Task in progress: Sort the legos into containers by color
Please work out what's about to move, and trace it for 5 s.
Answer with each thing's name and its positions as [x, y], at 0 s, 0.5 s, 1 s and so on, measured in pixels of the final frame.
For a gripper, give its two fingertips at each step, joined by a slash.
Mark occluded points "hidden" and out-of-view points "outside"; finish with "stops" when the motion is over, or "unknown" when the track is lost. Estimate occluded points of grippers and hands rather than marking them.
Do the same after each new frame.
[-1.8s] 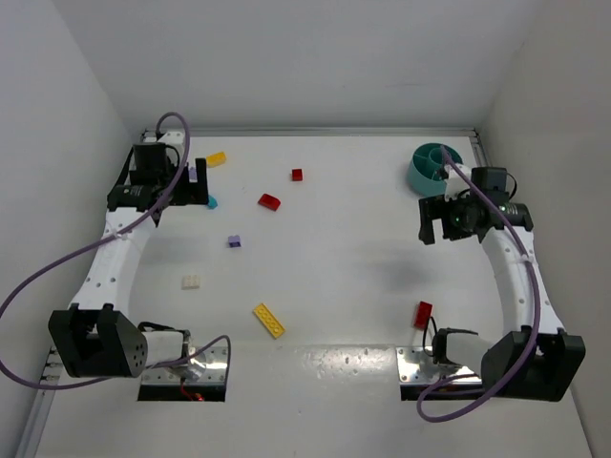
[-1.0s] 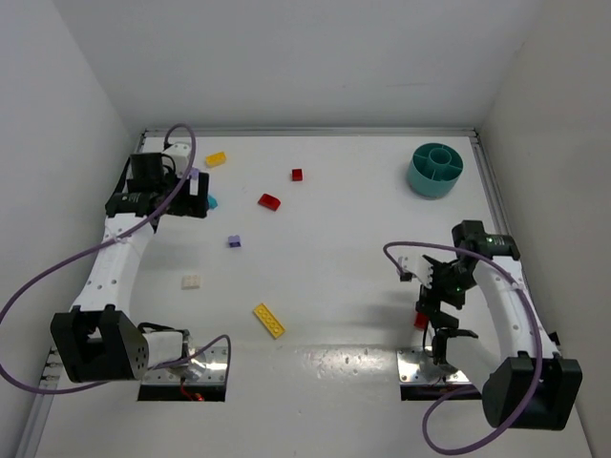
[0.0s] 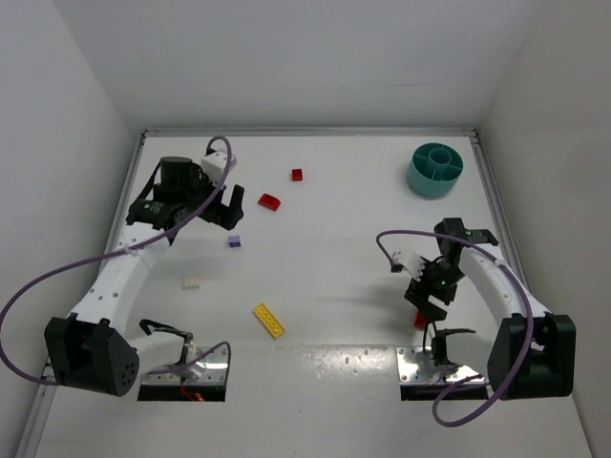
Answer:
red rectangular brick: [423, 315] [423, 315] [423, 315] [423, 315] [410, 298] [388, 269] [382, 266] [378, 263] [378, 263] [381, 249] [393, 182]
robot's left gripper: [215, 198]/[243, 214] [214, 200]/[243, 213] [213, 203]/[243, 216] [212, 203]/[242, 216] [212, 202]/[241, 215] [209, 204]/[239, 215] [208, 203]/[238, 215] [214, 202]/[242, 217] [213, 203]/[241, 217] [215, 203]/[243, 217] [220, 183]/[248, 196]
robot's right gripper: [427, 321]/[434, 297] [425, 325]/[432, 297] [418, 314]/[423, 298] [424, 316]/[430, 299] [423, 313]/[428, 304] [396, 264]/[397, 263] [385, 248]/[401, 235] [383, 277]/[380, 249] [379, 275]/[373, 253] [377, 268]/[375, 259] [391, 187]/[399, 180]

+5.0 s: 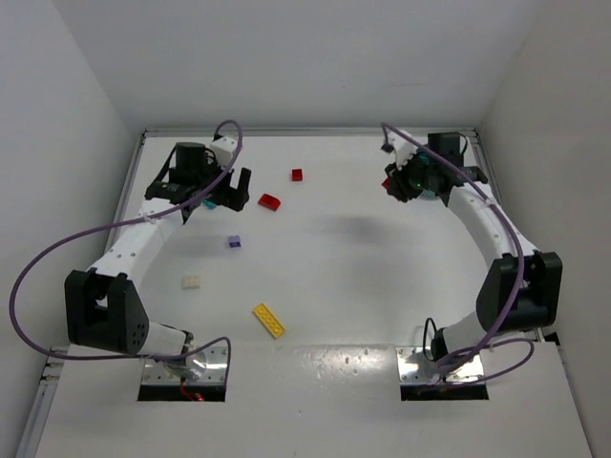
red rectangular brick: [392, 182] [412, 167] [431, 152] [437, 140] [439, 139] hidden hidden hidden hidden hidden hidden
red rounded brick: [269, 201] [269, 201] [269, 201] [269, 201] [269, 201] [269, 201] [269, 201] [269, 201] [265, 203] [298, 176] [376, 125]
robot's left gripper: [220, 184]/[248, 197] [225, 181]/[253, 191] [225, 175]/[254, 184] [226, 174]/[254, 183] [226, 174]/[254, 182] [227, 174]/[254, 183] [226, 173]/[254, 182] [189, 175]/[219, 176] [167, 182]/[198, 180] [165, 187]/[196, 186] [212, 181]/[240, 186]
robot's right gripper: [389, 190]/[396, 183] [417, 164]/[427, 162] [425, 156]/[435, 157] [433, 139]/[443, 140] [434, 143]/[444, 144] [437, 144]/[450, 146] [420, 132]/[435, 131] [295, 208]/[306, 191] [265, 213]/[276, 196] [272, 210]/[276, 204] [372, 136]/[379, 130]

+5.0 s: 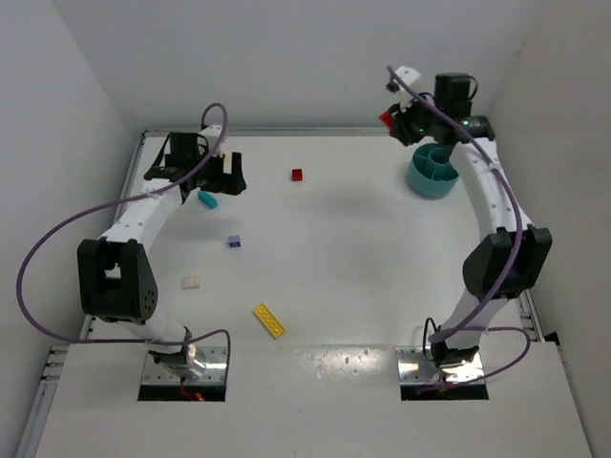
red rounded brick: [390, 121] [421, 143] [441, 157] stops
robot's left gripper: [217, 180]/[245, 185] [228, 173]/[255, 178] [227, 172]/[254, 177] [223, 171]/[250, 176] [222, 172]/[250, 175] [220, 173]/[248, 177] [201, 176]/[230, 176] [179, 184]/[210, 177] [172, 184]/[203, 177] [170, 188]/[201, 180] [174, 191]/[205, 185]
robot's right gripper: [391, 132]/[399, 125] [446, 154]/[453, 148] [450, 165]/[456, 159] [448, 164]/[455, 158] [440, 158]/[458, 146] [405, 138]/[413, 132] [337, 174]/[351, 161] [291, 177]/[311, 171] [295, 182]/[315, 179] [297, 177]/[304, 176] [306, 189]/[329, 180]

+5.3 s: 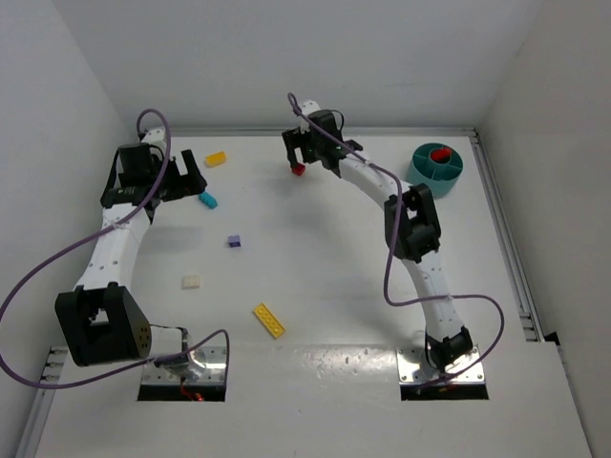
robot's left gripper: [174, 188]/[205, 182] [174, 188]/[205, 183] [173, 190]/[204, 184] [173, 192]/[204, 186] [174, 192]/[205, 187] [175, 189]/[206, 185] [201, 180]/[233, 182] stops
robot's right gripper: [290, 157]/[315, 147] [285, 170]/[309, 160] [286, 167]/[305, 158] [289, 172]/[306, 163] [293, 173]/[301, 168] [312, 188]/[319, 183] [409, 138]/[419, 133] [434, 154]/[445, 151] [453, 159]/[463, 156] [452, 163]/[462, 160] [446, 153]/[456, 151]

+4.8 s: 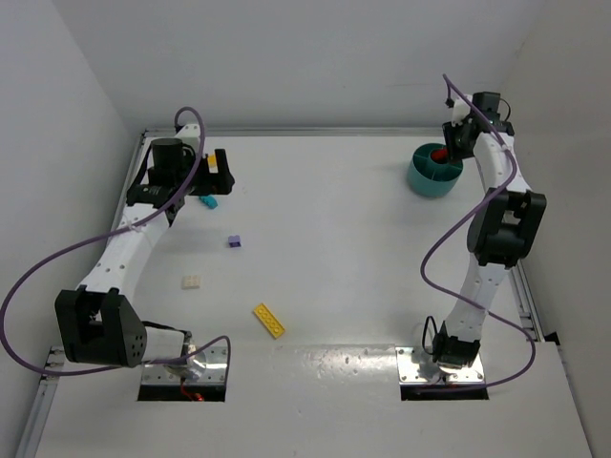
robot's left gripper: [202, 179]/[234, 180] [202, 179]/[234, 180] [203, 179]/[234, 180] [202, 179]/[234, 180] [202, 179]/[234, 180] [202, 179]/[234, 180] [202, 179]/[234, 180] [202, 180]/[234, 180] [202, 180]/[234, 180] [199, 179]/[231, 180] [191, 186]/[225, 196]
robot's right gripper: [449, 158]/[459, 155] [441, 152]/[451, 150] [438, 154]/[448, 153] [428, 162]/[438, 161] [434, 152]/[444, 151] [437, 150]/[447, 149] [437, 149]/[447, 149] [434, 153]/[445, 153] [429, 154]/[446, 154] [438, 124]/[462, 124] [405, 165]/[422, 154]

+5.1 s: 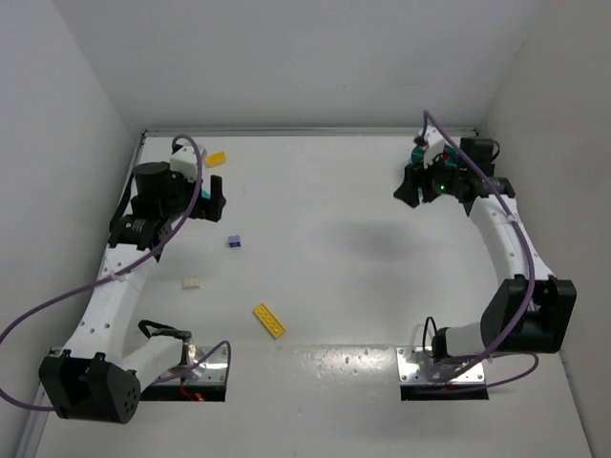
long yellow plate: [269, 321] [269, 321] [269, 321] [269, 321] [269, 321] hidden hidden hidden hidden [448, 156] [446, 156]
robot's left gripper: [192, 190]/[225, 200] [178, 190]/[211, 190] [136, 201]/[170, 189] [117, 207]/[155, 195] [120, 216]/[157, 204] [146, 211]/[180, 204] [257, 182]/[271, 188] [279, 146]/[295, 151] [294, 142]/[311, 146] [292, 141]/[309, 146] [282, 138]/[300, 142]
robot's right gripper: [395, 193]/[410, 182] [322, 258]/[326, 242] [267, 296]/[277, 275] [265, 328]/[279, 306] [267, 328]/[281, 310] [307, 305]/[312, 296] [302, 225]/[309, 217] [355, 167]/[364, 163] [428, 157]/[438, 158] [444, 161]/[452, 164] [444, 156]/[452, 157]

